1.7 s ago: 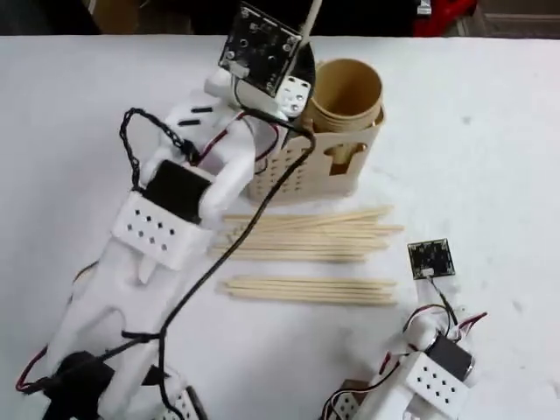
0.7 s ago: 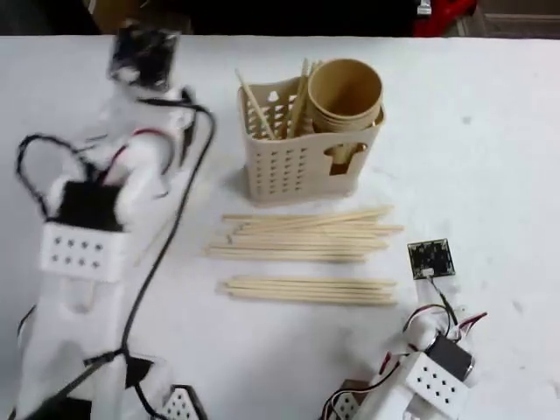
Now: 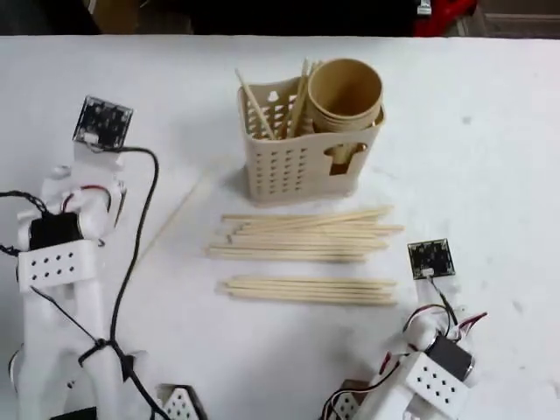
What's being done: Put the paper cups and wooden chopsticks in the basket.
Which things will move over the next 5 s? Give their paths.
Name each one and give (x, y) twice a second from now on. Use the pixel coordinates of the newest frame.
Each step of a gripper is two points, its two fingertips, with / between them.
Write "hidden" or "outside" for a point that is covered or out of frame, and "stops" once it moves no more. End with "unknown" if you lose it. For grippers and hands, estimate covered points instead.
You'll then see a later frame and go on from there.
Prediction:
wooden chopstick: (172, 216) (172, 216) (172, 216) (173, 215) (175, 214) (186, 198) (235, 122) (278, 58) (299, 39) (288, 112) (289, 114)
left gripper: (95, 186)/(118, 192) (119, 195)/(141, 204) (144, 204)/(163, 216) (159, 208)/(174, 219) (166, 209)/(177, 218) (181, 196)/(189, 202) (226, 129)/(235, 134) (268, 68)/(278, 73) (295, 38)/(305, 42) (267, 52)/(294, 61) (270, 137)/(286, 152)

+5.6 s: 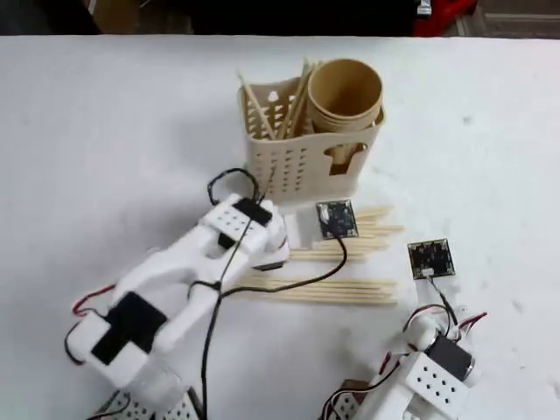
wooden chopstick: (285, 251) (283, 250) (281, 249) (281, 249) (277, 247) (271, 245) (240, 242) (170, 239) (151, 241) (164, 232) (169, 231)
wooden chopstick: (289, 247) (285, 246) (282, 246) (282, 246) (279, 246) (276, 246) stops
left gripper: (275, 239)/(277, 260) (251, 235)/(254, 250) (227, 231)/(230, 240) (238, 246)/(239, 264) (246, 246)/(247, 262) (254, 242)/(255, 254) (231, 239)/(234, 248) (164, 238)/(170, 245) (144, 236)/(155, 247) (157, 221)/(173, 237) (163, 222)/(179, 237)

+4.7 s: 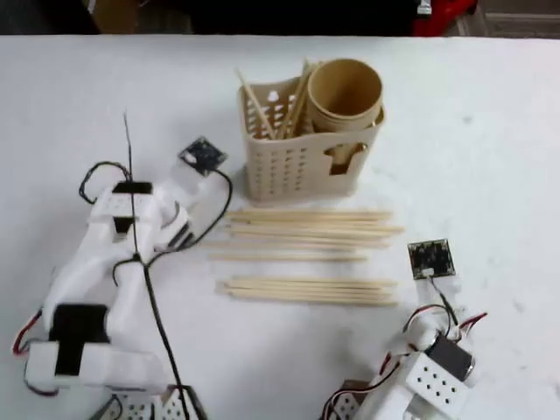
wooden chopstick: (169, 231) (169, 231) (171, 222) (153, 187) (191, 153) (268, 119) (288, 82) (294, 44) (292, 67) (288, 104) hidden
left gripper: (165, 222)/(181, 239) (162, 221)/(178, 235) (168, 220)/(174, 225) (150, 183)/(157, 187) (190, 143)/(198, 147) (269, 101)/(277, 105) (289, 66)/(298, 70) (294, 34)/(303, 37) (277, 55)/(292, 62) (255, 89)/(277, 101) (255, 168)/(273, 183)

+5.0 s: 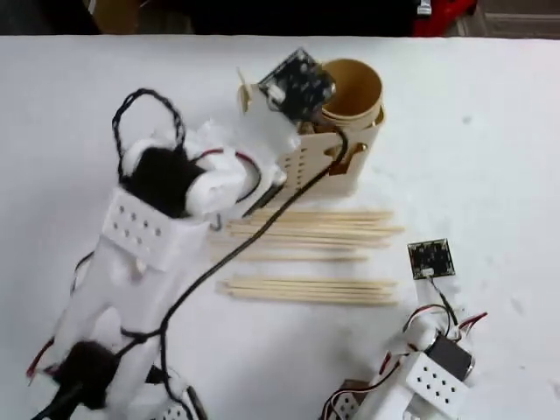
left gripper: (255, 168)/(273, 183) (239, 243)/(253, 257) (228, 238)/(243, 251) (227, 240)/(242, 253) (227, 241)/(242, 254) (227, 241)/(242, 254) (226, 239)/(241, 252) (226, 239)/(241, 252) (221, 236)/(236, 249) (229, 240)/(242, 255) (262, 244)/(271, 262)

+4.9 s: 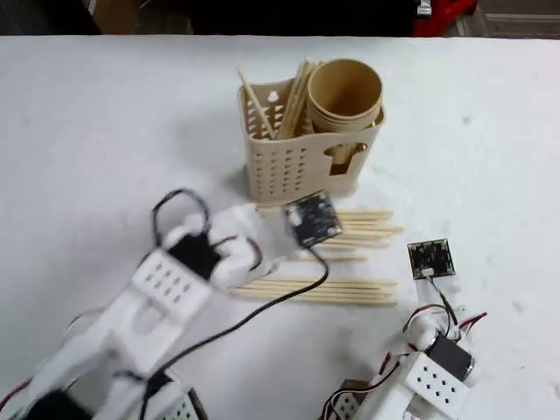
wooden chopstick: (287, 257) (286, 253) (286, 249) (285, 245) (225, 226) (172, 211) (170, 218) (170, 224) (174, 225) (176, 222) (173, 198)
wooden chopstick: (275, 246) (274, 245) (274, 244) (274, 242) (215, 225) (163, 213) (163, 218) stops
left gripper: (261, 244)/(270, 263) (268, 243)/(275, 258) (276, 241)/(280, 253) (283, 240)/(285, 248) (222, 221)/(226, 229) (168, 207)/(174, 214) (163, 207)/(175, 220) (160, 209)/(177, 224) (166, 210)/(182, 225) (172, 213)/(182, 222) (171, 192)/(178, 198)

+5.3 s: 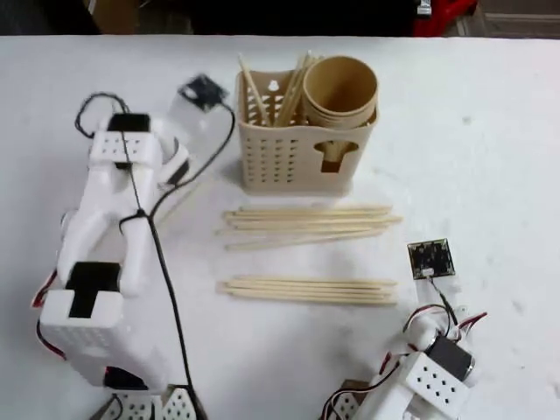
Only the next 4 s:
wooden chopstick: (172, 181) (222, 112) (272, 43) (290, 49) (285, 105) stops
wooden chopstick: (164, 220) hidden hidden hidden (164, 220) (164, 220) (163, 216) (163, 209) (162, 202)
left gripper: (170, 176)/(177, 182) (220, 103)/(228, 108) (270, 31)/(279, 34) (257, 5)/(273, 9) (203, 10)/(229, 17) (133, 137)/(156, 145) (150, 188)/(167, 197) (157, 191)/(169, 198) (164, 193)/(171, 199)

